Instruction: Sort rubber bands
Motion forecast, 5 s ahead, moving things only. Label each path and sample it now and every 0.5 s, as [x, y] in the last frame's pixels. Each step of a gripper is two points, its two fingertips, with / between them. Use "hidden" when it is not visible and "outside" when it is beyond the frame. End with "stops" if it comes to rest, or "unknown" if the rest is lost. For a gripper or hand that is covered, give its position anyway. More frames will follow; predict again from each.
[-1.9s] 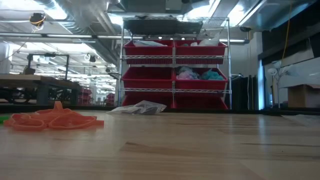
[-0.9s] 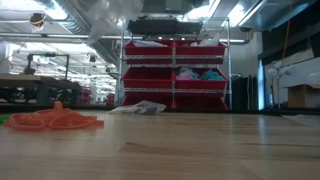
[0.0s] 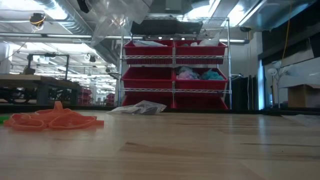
clear zip bag: [119, 14] [120, 1] [112, 10] [112, 10] [112, 7] [117, 2] [122, 5] [122, 14] [135, 52] [150, 96] [146, 104]
robot's left gripper: outside outside outside outside outside outside outside [104, 3]/[104, 3] [91, 26]/[90, 24] [89, 33]/[87, 30] [110, 23]/[109, 17]
robot's right gripper: outside outside outside outside outside outside outside outside [142, 25]/[142, 25] [145, 85]/[145, 85] [147, 63]/[150, 68]

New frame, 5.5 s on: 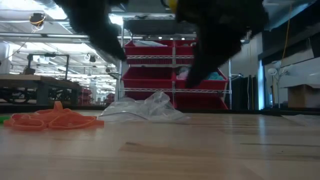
clear zip bag: [144, 109] [144, 109] [144, 109] [144, 109] [144, 109] [145, 110] [143, 110] [145, 109] [145, 104] [142, 43] hidden
orange rubber band: [73, 122] [73, 122] [73, 122] [73, 122] [73, 122] [73, 122] [73, 122] [73, 122] [74, 120] [58, 118] [57, 124]
robot's left gripper: [125, 60]/[122, 56] [131, 97]/[126, 97] [139, 80]/[136, 78] [142, 73]/[139, 70] [144, 84]/[147, 79] [148, 103]/[153, 102] [150, 88]/[154, 84] [142, 112]/[145, 111] [139, 120]/[140, 120] [139, 20]/[139, 20] outside
robot's right gripper: [187, 89]/[186, 89] [170, 92]/[177, 95] [184, 78]/[190, 84] [177, 70]/[184, 76] [170, 71]/[179, 77] [170, 72]/[179, 78] [171, 74]/[180, 79] [171, 73]/[180, 79] [170, 73]/[180, 78] outside/[200, 15] outside

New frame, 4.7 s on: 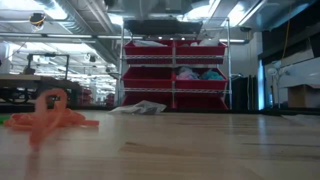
orange rubber band: [48, 117] [62, 128] [71, 135] stops

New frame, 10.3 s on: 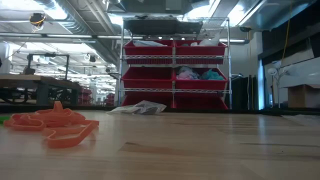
clear zip bag: hidden hidden [167, 1] [170, 50] [166, 91] [174, 98] [185, 99] [189, 99] stops
robot's left gripper: outside outside outside [118, 15]/[118, 15] [125, 52]/[124, 47] [128, 82]/[128, 78] [139, 93]/[136, 83] [128, 83]/[124, 76] stops
robot's right gripper: outside outside outside [165, 35]/[165, 35] [160, 75]/[162, 76] [193, 77]/[194, 79] [182, 89]/[185, 88] [193, 40]/[194, 47] [203, 42]/[203, 50] stops

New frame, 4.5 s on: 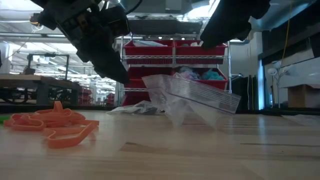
robot's left gripper: [128, 84]/[125, 77] [128, 84]/[125, 77] [134, 79]/[131, 73] [127, 86]/[122, 82] [128, 85]/[124, 80] [130, 83]/[126, 78] stops
robot's right gripper: [202, 43]/[203, 50] [201, 41]/[202, 49] [171, 44]/[175, 52] [151, 65]/[158, 69] [153, 74]/[161, 78] [148, 70]/[156, 75] [151, 78]/[159, 81] [153, 68]/[161, 71] [155, 73]/[162, 76] [155, 73]/[163, 76] [157, 80]/[164, 82]

